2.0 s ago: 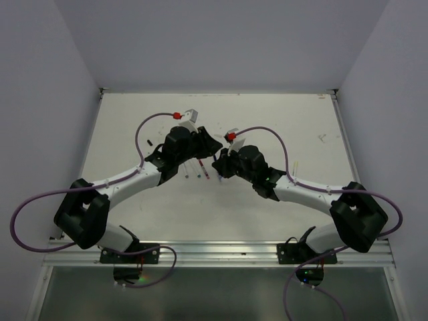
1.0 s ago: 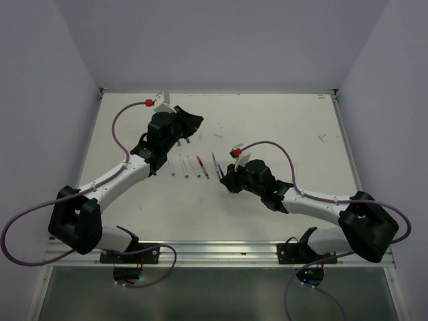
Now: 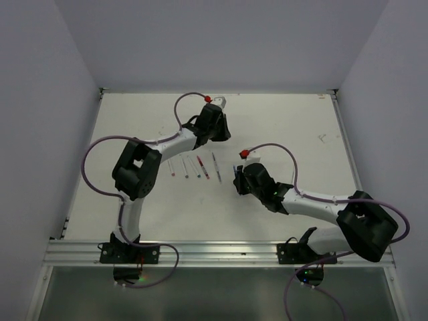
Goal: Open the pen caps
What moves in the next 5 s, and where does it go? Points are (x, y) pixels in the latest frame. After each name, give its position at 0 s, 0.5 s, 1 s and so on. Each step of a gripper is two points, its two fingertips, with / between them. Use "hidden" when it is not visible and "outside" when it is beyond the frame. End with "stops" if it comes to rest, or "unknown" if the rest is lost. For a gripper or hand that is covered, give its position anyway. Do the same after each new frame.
blue pen: (237, 179) (233, 178) (229, 175) (227, 172) stops
white highlighter pen: (294, 175) (294, 175) (294, 175) (294, 175) (294, 175) (294, 175) (294, 175) (294, 174) (257, 167) (222, 167) (217, 168)
yellow pen cap: (296, 165) (296, 165) (296, 165) (296, 165) hidden hidden hidden hidden hidden (215, 158) (213, 158)
robot's left gripper: (228, 135)/(230, 135) (229, 137)/(232, 137) (227, 136)/(232, 136) (221, 120)/(231, 120) (178, 115)/(200, 112) (150, 137)/(174, 133) (149, 145)/(173, 143) (153, 146)/(177, 145) (178, 148)/(198, 148) (205, 150)/(221, 149) (212, 147)/(223, 146)
robot's right gripper: (235, 181)/(236, 180) (231, 182)/(233, 181) (228, 177)/(230, 177) (227, 170)/(230, 170) (227, 168)/(240, 167) (274, 154)/(289, 159) (294, 170)/(304, 176) (293, 175)/(296, 177) (252, 164)/(253, 164) (218, 164)/(219, 164) (213, 169)/(213, 168)

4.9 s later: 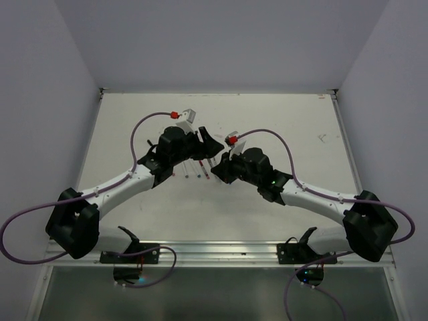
white highlighter pen: (217, 168) (217, 168) (216, 166) (216, 166) hidden hidden (217, 159) (222, 179) (238, 180) (239, 177) (237, 175)
robot's left gripper: (212, 147)/(223, 146) (213, 147)/(224, 146) (216, 146)/(218, 146) (215, 148)/(221, 148) (216, 149)/(218, 149) (216, 150)/(218, 150) (217, 143)/(218, 143) (182, 100)/(184, 99) (174, 84)/(176, 83) (212, 135)/(214, 135) (214, 146)/(216, 146)
robot's right gripper: (212, 169)/(213, 168) (214, 167)/(215, 166) (214, 166)/(215, 165) (214, 165)/(215, 165) (211, 167)/(217, 163) (208, 164)/(210, 163) (210, 160)/(212, 159) (216, 176)/(218, 174) (232, 178)/(234, 177) (239, 173)/(242, 173) (234, 170)/(239, 170)

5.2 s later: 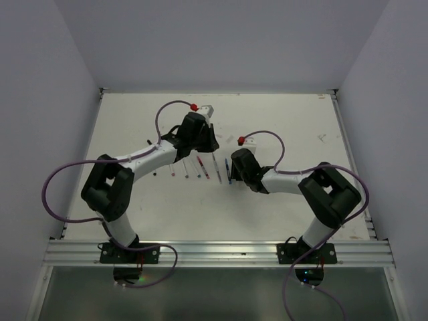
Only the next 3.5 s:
robot's left gripper: (216, 146)/(218, 146) (232, 139)/(234, 139) (241, 142)/(242, 142) (241, 139)/(246, 141) (234, 125)/(249, 132) (161, 91)/(190, 92) (66, 135)/(95, 123) (54, 158)/(82, 141)
robot's right gripper: (233, 170)/(240, 170) (236, 155)/(257, 156) (252, 164)/(275, 166) (253, 167)/(276, 169) (258, 163)/(282, 165) (292, 143)/(321, 148) (335, 149)/(367, 157) (343, 154)/(376, 162)

